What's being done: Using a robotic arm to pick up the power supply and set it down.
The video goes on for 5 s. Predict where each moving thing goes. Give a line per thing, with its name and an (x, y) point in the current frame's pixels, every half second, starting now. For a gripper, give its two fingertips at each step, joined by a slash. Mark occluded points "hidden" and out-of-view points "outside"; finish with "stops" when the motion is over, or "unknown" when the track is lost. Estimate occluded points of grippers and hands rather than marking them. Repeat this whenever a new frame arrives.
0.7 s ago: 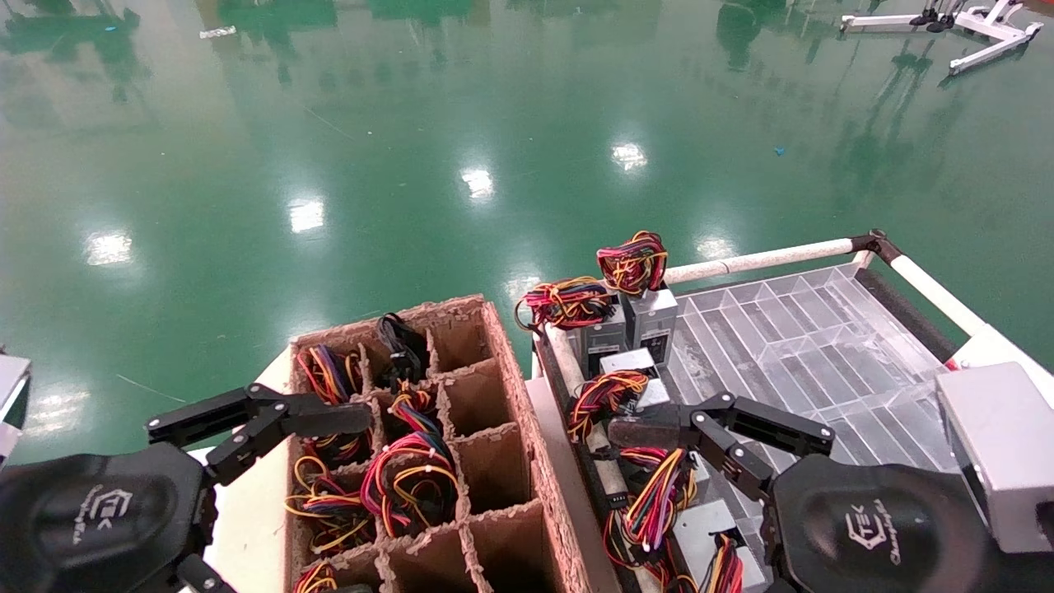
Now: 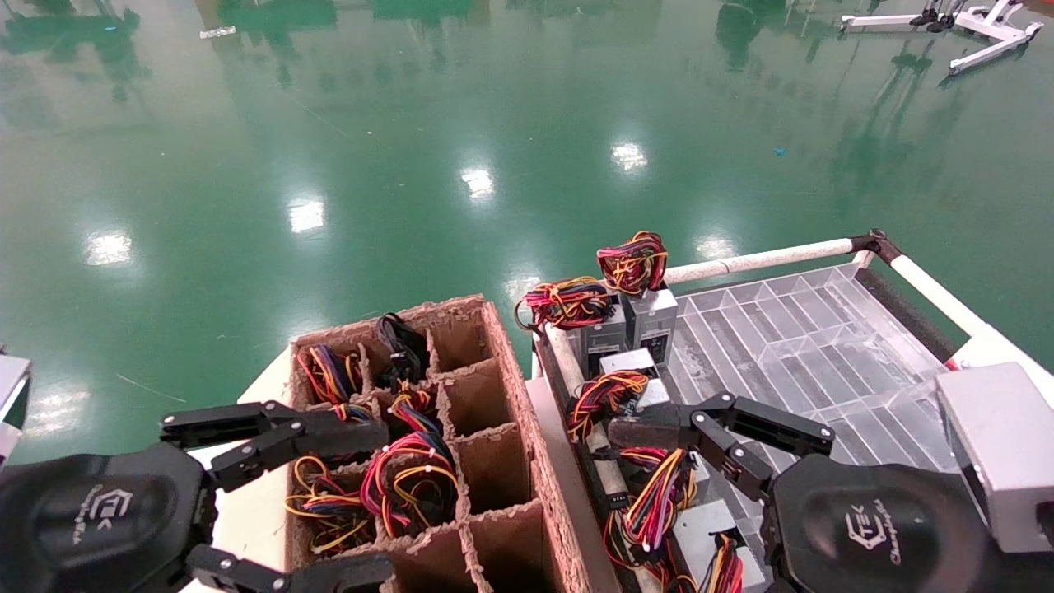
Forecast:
grey power supply with coloured cables: (417, 489) (417, 489) (417, 489) (417, 489) (417, 489) (417, 489) (421, 458) (433, 379) (445, 300) (572, 268) (658, 267)
robot's left gripper: (381, 562)/(380, 426) (396, 519)/(394, 455) (399, 492)/(399, 478) (399, 490)/(399, 480) (398, 506)/(397, 465) (388, 546)/(386, 436) (369, 583)/(370, 415) (364, 590)/(367, 411) stops
robot's right gripper: outside/(623, 470) (572, 574)/(585, 463) (475, 526)/(496, 444) (421, 507)/(441, 435) (414, 498)/(430, 445) (420, 485)/(427, 463) (424, 451)/(427, 444) (424, 352)/(426, 348) (455, 201)/(457, 196) (573, 140)/(575, 135) (661, 162)/(663, 157)

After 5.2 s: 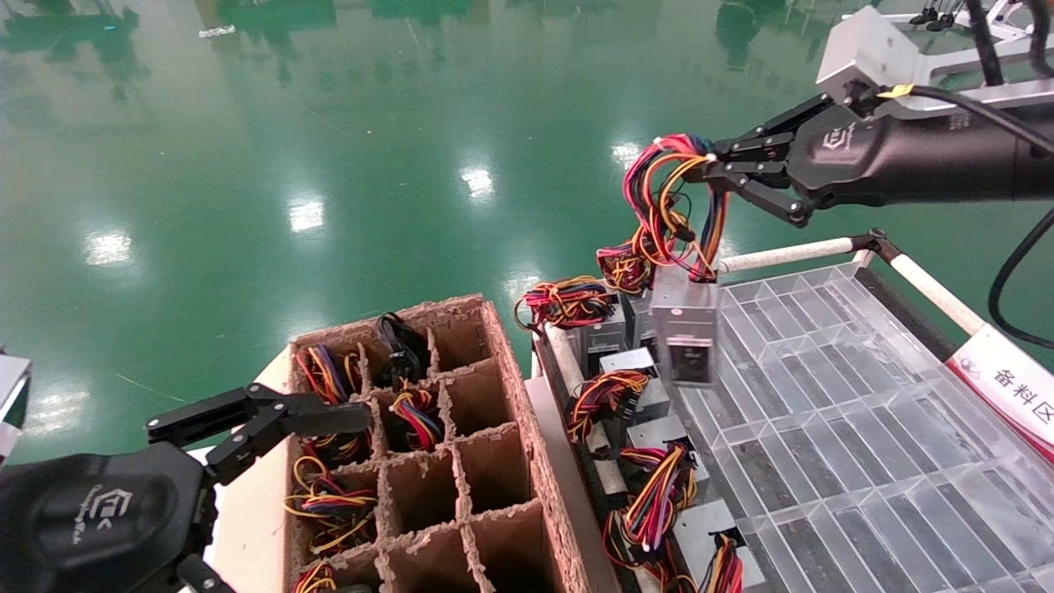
grey power supply with coloured cables: (682, 275) (690, 305) (660, 333) (666, 342) (672, 350) (681, 351) (675, 338) (672, 339) (672, 344) (672, 349) (668, 356)
robot's right gripper: (682, 176)/(684, 171) (685, 224)/(686, 220) (661, 249)/(662, 245) (688, 253)/(690, 250) (684, 277)/(686, 273) (683, 283)/(684, 279) (682, 271)/(684, 268) (678, 276)/(679, 273) (682, 288)/(684, 285) (682, 291)/(686, 284) (691, 299)/(706, 277)

